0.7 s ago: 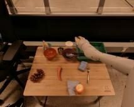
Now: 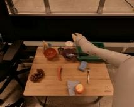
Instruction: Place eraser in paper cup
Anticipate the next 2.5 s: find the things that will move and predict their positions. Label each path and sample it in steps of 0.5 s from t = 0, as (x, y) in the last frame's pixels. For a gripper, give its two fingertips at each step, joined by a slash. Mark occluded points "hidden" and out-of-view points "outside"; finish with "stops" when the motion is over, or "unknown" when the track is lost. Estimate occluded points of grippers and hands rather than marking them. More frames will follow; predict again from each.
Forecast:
small eraser: (74, 41) (72, 41) (71, 41) (70, 42) stops
robot's right gripper: (77, 35)/(77, 35) (74, 35)/(74, 35) (72, 35)/(73, 35) (71, 36)/(71, 36) (67, 38)/(74, 36) (66, 38)/(76, 36)

